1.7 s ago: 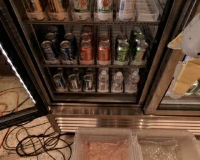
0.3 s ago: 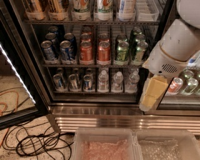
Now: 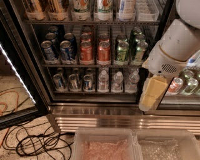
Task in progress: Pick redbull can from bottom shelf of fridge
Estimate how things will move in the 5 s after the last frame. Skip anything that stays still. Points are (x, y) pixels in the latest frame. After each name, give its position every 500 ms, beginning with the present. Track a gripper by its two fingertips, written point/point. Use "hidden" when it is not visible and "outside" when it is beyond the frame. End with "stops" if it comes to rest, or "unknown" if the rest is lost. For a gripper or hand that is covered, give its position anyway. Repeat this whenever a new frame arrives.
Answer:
yellow-fingered gripper: (143, 110)/(144, 107) (121, 127)/(122, 123) (108, 135)/(110, 132) (99, 140)/(101, 137) (92, 146)/(94, 143) (81, 144)/(83, 141) (77, 142)/(80, 139) (75, 139)/(77, 136) (72, 129)/(75, 127) (69, 121)/(73, 119) (66, 118)/(72, 115)

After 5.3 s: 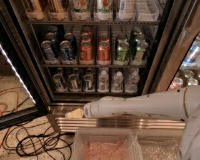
yellow-fingered gripper: (66, 116)/(72, 112) (68, 108)/(78, 104) (71, 100)/(86, 96) (74, 95)/(93, 90) (75, 94)/(95, 89) (77, 93)/(96, 88) (79, 89)/(98, 85) (80, 87)/(98, 83) (82, 83)/(97, 81) (83, 80)/(96, 79) (83, 80)/(96, 78)

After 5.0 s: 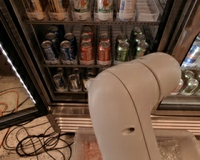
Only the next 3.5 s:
blue and silver Red Bull can: (90, 81) (90, 81) (90, 81) (90, 82) (92, 87) (93, 90) (93, 93) (93, 102)
yellow-fingered gripper: (83, 80)/(96, 78) (84, 80)/(95, 78) (84, 80)/(95, 79) (85, 81)/(95, 80) (86, 86)/(97, 82) (86, 90)/(98, 85) (87, 92)/(98, 88) (87, 100)/(98, 96)

